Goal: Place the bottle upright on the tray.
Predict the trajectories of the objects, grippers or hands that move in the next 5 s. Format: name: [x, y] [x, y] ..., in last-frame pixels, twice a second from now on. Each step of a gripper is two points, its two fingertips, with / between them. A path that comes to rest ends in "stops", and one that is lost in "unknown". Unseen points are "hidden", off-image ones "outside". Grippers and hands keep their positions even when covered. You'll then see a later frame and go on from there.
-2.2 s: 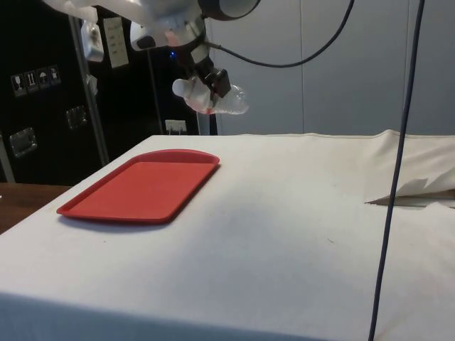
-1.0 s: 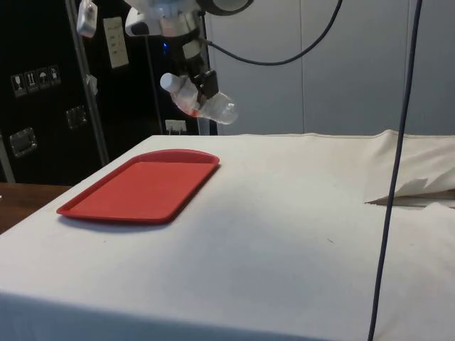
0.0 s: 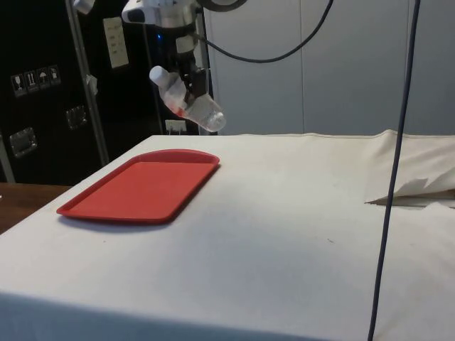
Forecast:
clear plastic bottle: [189, 101] [183, 100] [176, 99] [169, 98] [163, 97] [156, 97] [149, 97] [142, 99] [139, 104] [136, 110] [133, 116]
black two-finger gripper: [179, 97]/[187, 105] [173, 95]/[181, 104] [166, 94]/[174, 102] [159, 92]/[167, 100] [153, 90]/[160, 98] [147, 89]/[153, 97] [142, 88]/[146, 96] [137, 89]/[140, 98] [134, 94]/[137, 103] [132, 100]/[135, 109] [130, 105]/[131, 113]

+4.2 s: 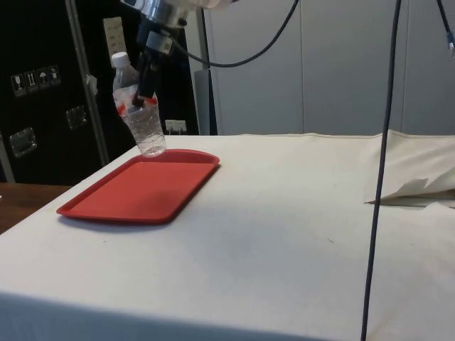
clear plastic bottle: [138, 107] [135, 112] [131, 118] [129, 123] [128, 129] [130, 134] [134, 136] [137, 139] stops
black two-finger gripper: [134, 97]/[136, 106] [131, 102]/[133, 110] [129, 107]/[130, 115] [127, 113]/[128, 120] [127, 119]/[127, 127] [128, 124]/[128, 131] [131, 126]/[133, 134] [134, 129]/[136, 136] stops

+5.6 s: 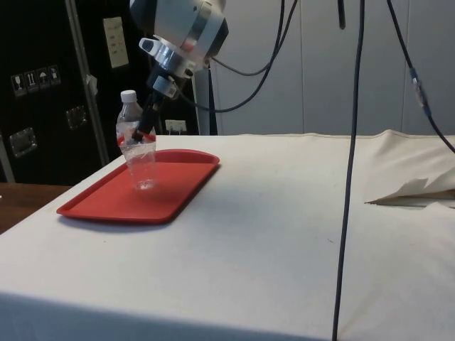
clear plastic bottle: [137, 143] [137, 143] [128, 144] [122, 146] [117, 148] [120, 148] [116, 148] [120, 148] stops
black two-finger gripper: [135, 132]/[136, 140] [135, 132]/[136, 140] [136, 126]/[136, 142] [136, 127]/[137, 143] [136, 128]/[137, 144] [136, 129]/[137, 145] [138, 130]/[139, 146] [145, 127]/[149, 143] [150, 120]/[155, 135] [153, 113]/[159, 127] [154, 108]/[162, 123]

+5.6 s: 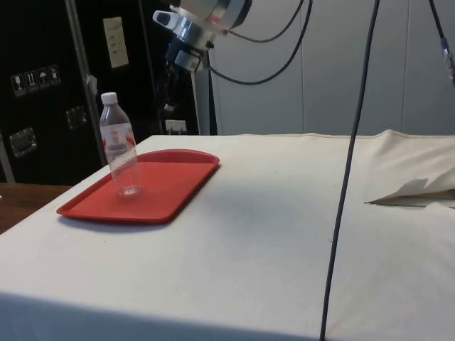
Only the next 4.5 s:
black two-finger gripper: [155, 103]/[166, 117] [154, 101]/[166, 116] [152, 99]/[167, 114] [151, 97]/[168, 112] [151, 97]/[170, 112] [152, 98]/[175, 112] [155, 97]/[182, 111] [160, 93]/[190, 106] [166, 88]/[198, 100] [172, 82]/[207, 93]

